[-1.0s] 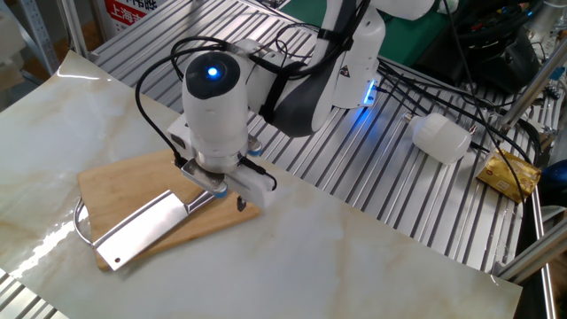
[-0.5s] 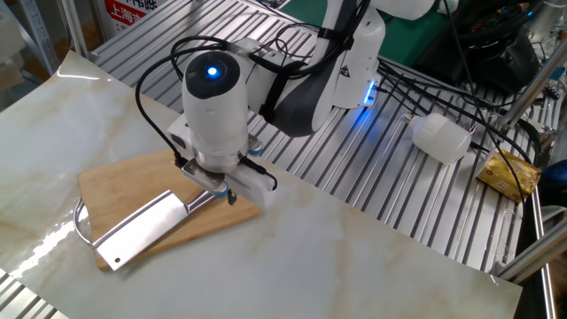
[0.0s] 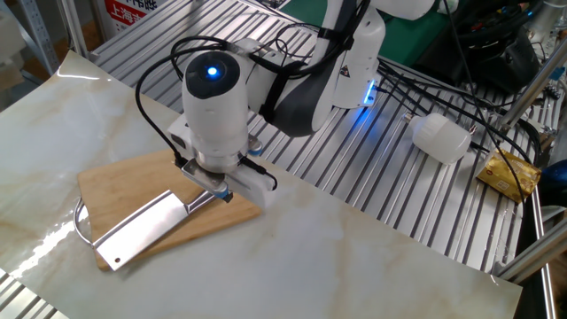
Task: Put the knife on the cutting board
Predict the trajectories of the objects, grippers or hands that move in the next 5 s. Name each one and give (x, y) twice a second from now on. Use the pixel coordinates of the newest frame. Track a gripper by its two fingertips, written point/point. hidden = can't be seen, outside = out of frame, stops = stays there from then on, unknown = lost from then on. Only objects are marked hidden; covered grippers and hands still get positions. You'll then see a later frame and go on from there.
gripper: (189, 189)/(217, 214) (237, 198)/(237, 198) (261, 203)/(261, 203) (273, 203)/(273, 203) (271, 204)/(271, 204) (270, 198)/(270, 198) (269, 188)/(269, 188) (273, 187)/(273, 187) stops

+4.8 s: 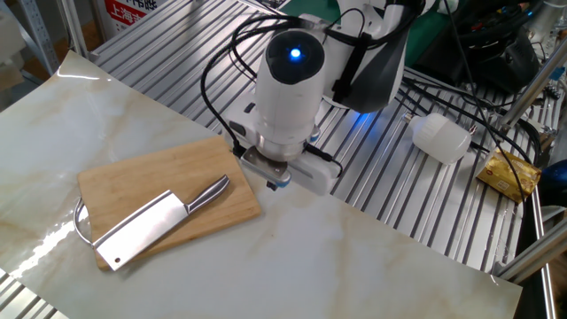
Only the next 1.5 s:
gripper: (273, 186)/(273, 186) (278, 177)/(278, 177) (282, 162)/(282, 162) (278, 158)/(278, 158)

